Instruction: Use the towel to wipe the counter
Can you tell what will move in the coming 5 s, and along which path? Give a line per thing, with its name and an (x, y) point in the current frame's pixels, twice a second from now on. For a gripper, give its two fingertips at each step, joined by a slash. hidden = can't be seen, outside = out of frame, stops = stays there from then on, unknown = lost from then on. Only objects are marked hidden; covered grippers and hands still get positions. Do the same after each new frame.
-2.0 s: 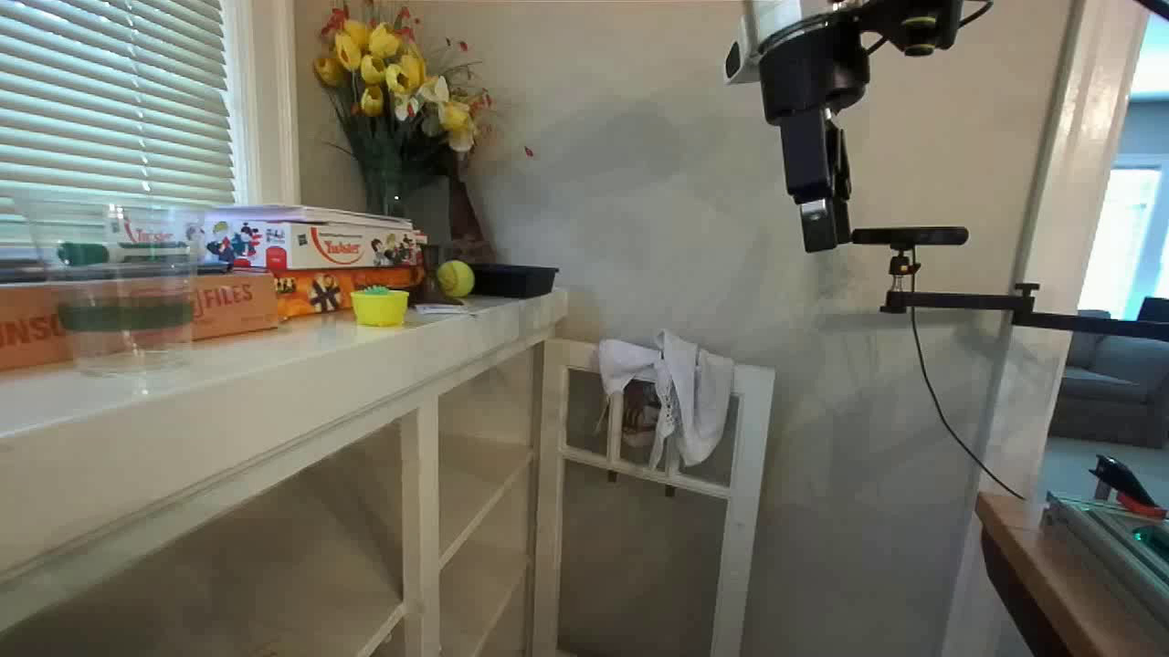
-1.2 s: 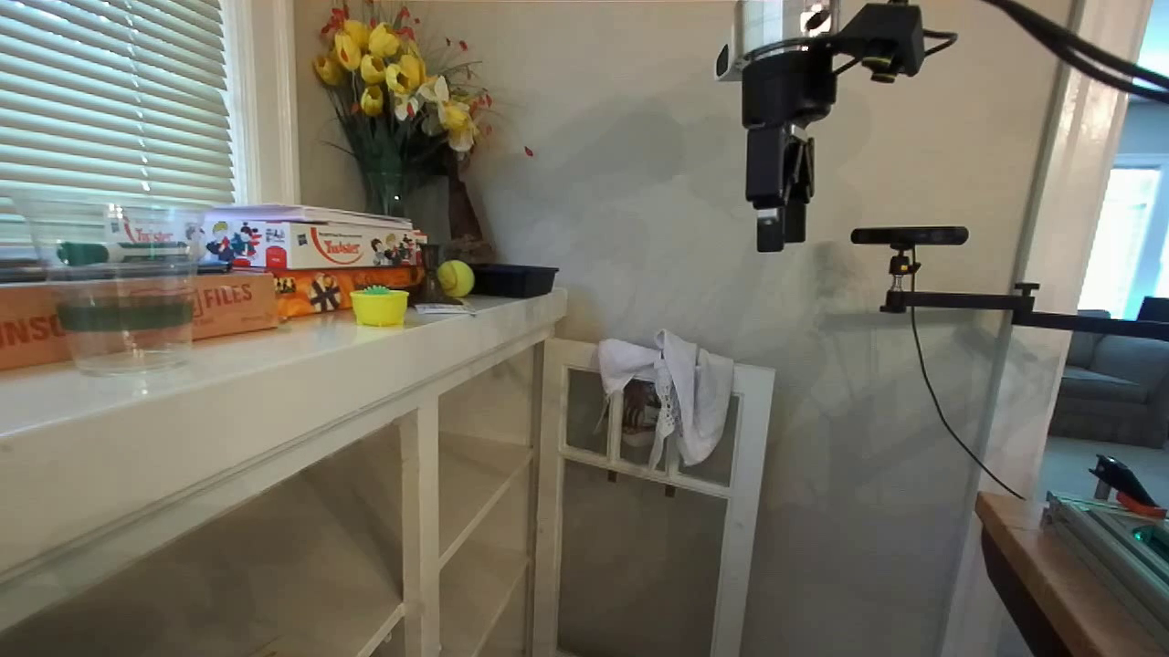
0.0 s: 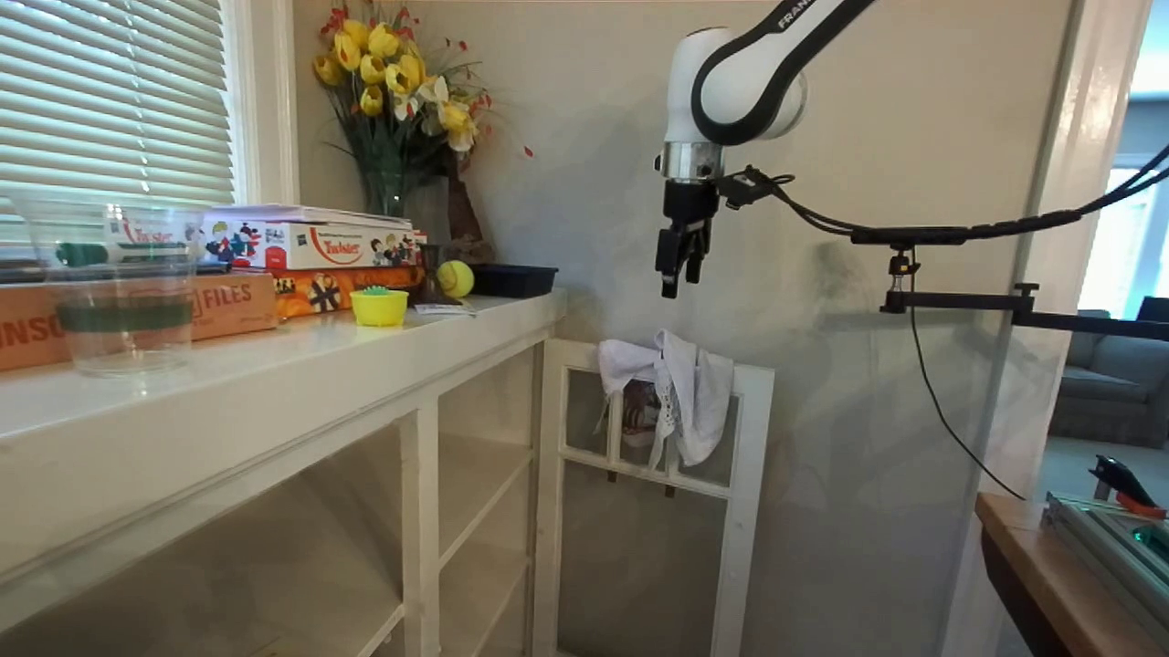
white towel: (670, 392) (670, 392) (670, 392) (670, 392) (670, 393) (670, 393) (670, 394) (671, 394) (672, 394) (650, 377) (612, 334)
gripper: (691, 282)/(670, 296) (684, 287)/(663, 303) (667, 286)/(646, 311) (685, 312)/(655, 342) (714, 312)/(685, 340) (700, 309)/(680, 336) (683, 326)/(668, 353) (682, 345)/(668, 367) (676, 350)/(668, 363) (651, 333)/(648, 337) (604, 285)/(601, 289)

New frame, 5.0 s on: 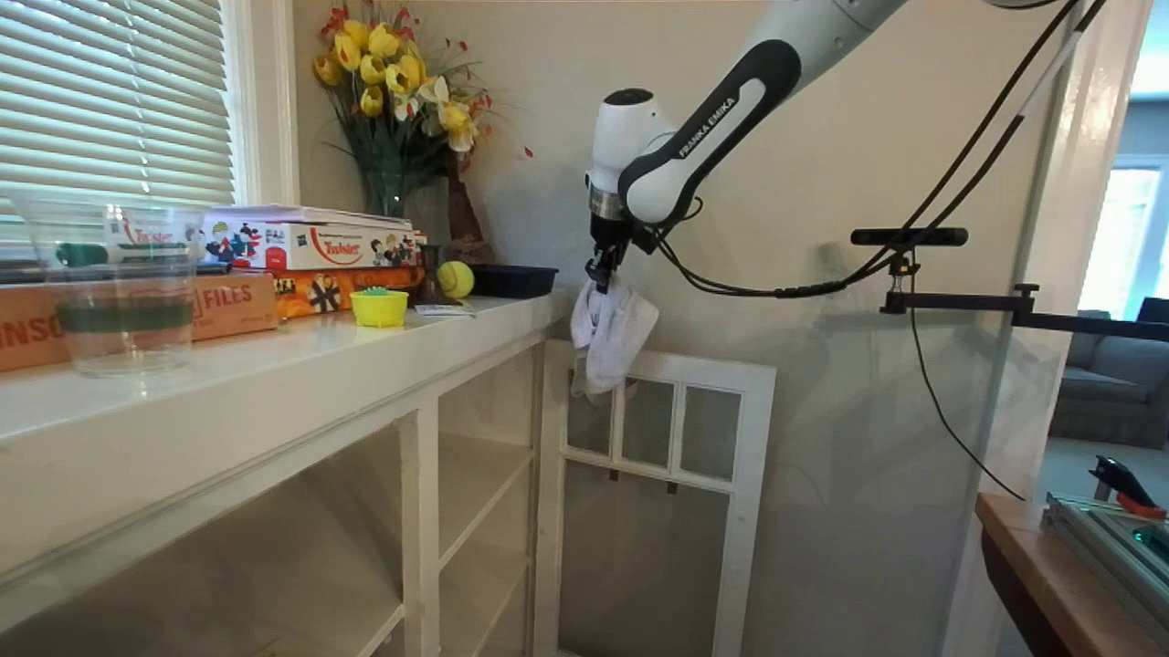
white towel: (612, 334) (557, 320) (534, 336) (555, 356) (566, 370) (550, 367) (524, 365) (513, 355) (474, 321) (472, 335) (475, 339)
gripper: (604, 285)/(601, 289) (554, 253)/(549, 255) (516, 264)/(512, 265) (556, 301)/(555, 302) (563, 311)/(561, 313) (544, 310)/(542, 312) (513, 308)/(511, 310) (506, 304)/(504, 306) (428, 249)/(424, 250) (421, 282)/(417, 282) (435, 296)/(430, 294)

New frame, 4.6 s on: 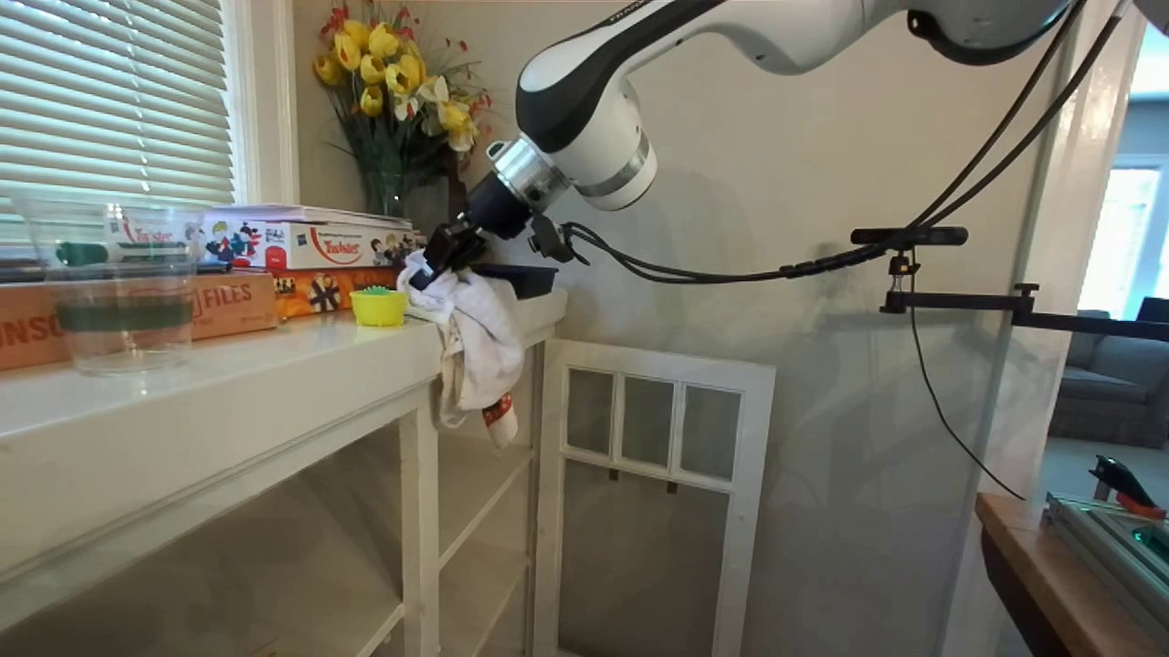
white towel: (471, 338) (476, 340) (477, 340) (448, 334) (422, 327) (408, 323) (423, 319) (432, 318) (430, 318) stops
small yellow cup: (380, 307) (380, 307) (377, 307) (351, 312) (321, 316) (303, 319) stops
flat white card: (427, 312) (426, 312) (416, 313) (347, 321) hidden hidden (332, 328) stops
gripper: (421, 290)/(417, 290) (442, 295)/(436, 294) (432, 297)/(427, 296) (376, 304)/(372, 302) (323, 311)/(319, 308) (298, 313)/(294, 309) (329, 308)/(325, 304) (377, 301)/(373, 298) (367, 303)/(363, 300) (323, 310)/(319, 307) (329, 309)/(325, 306)

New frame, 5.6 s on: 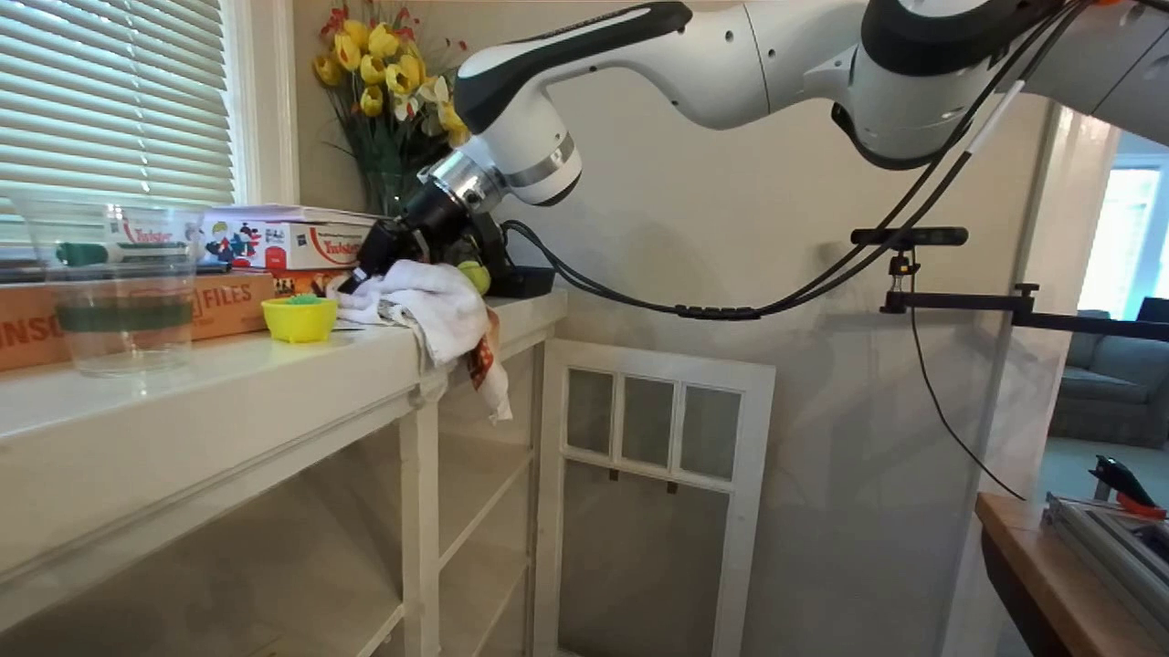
white towel: (431, 316) (424, 296) (419, 283) (427, 310) (427, 315) (423, 311) (425, 347) (424, 359) (416, 355) (420, 332) (498, 287)
white Twister game box: (270, 239) (271, 220) (273, 206) (276, 220) (281, 217) (286, 205) (292, 215) stops
gripper: (352, 304)/(348, 301) (354, 275)/(350, 273) (356, 219)/(352, 218) (367, 266)/(363, 265) (367, 245)/(361, 244) (376, 225)/(370, 223) (388, 288)/(382, 285) (386, 310)/(380, 305) (365, 298)/(359, 293) (385, 238)/(378, 234) (488, 193)/(482, 187)

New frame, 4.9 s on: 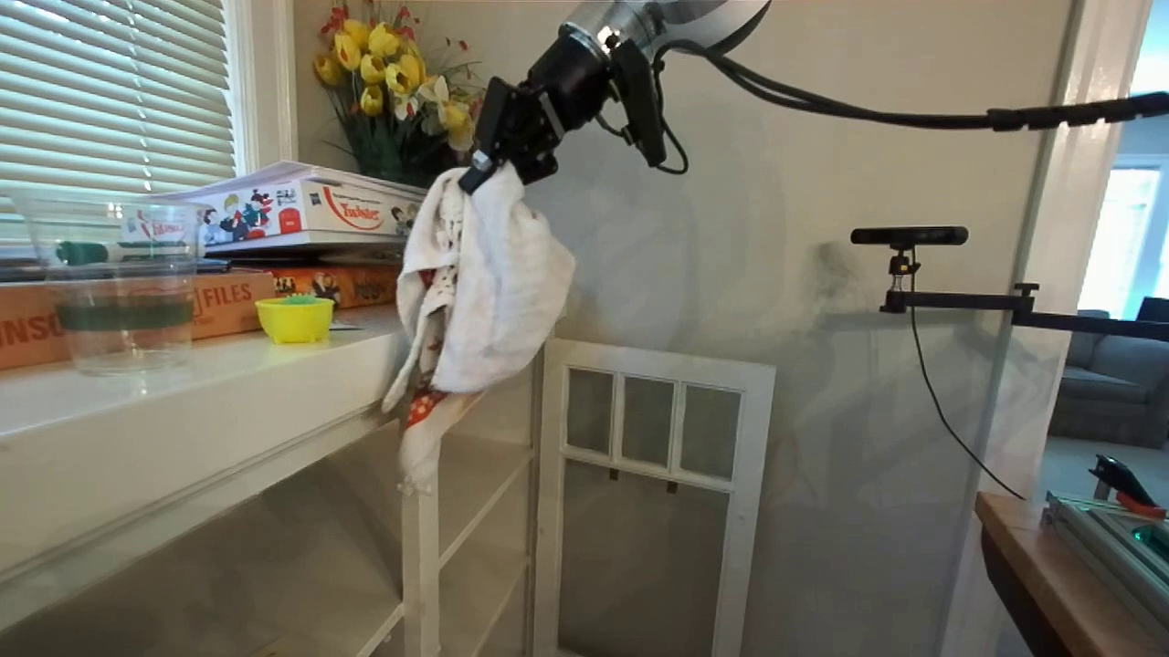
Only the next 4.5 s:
white towel: (480, 297) (570, 238) (576, 197) (543, 187) (517, 221) (511, 246) stops
gripper: (472, 201)/(466, 195) (563, 159)/(558, 154) (582, 121)/(577, 119) (538, 108)/(534, 109) (504, 165)/(501, 168) (500, 219)/(492, 225) (473, 164)/(447, 166) (472, 93)/(435, 69) (503, 120)/(452, 86) (513, 154)/(457, 121)

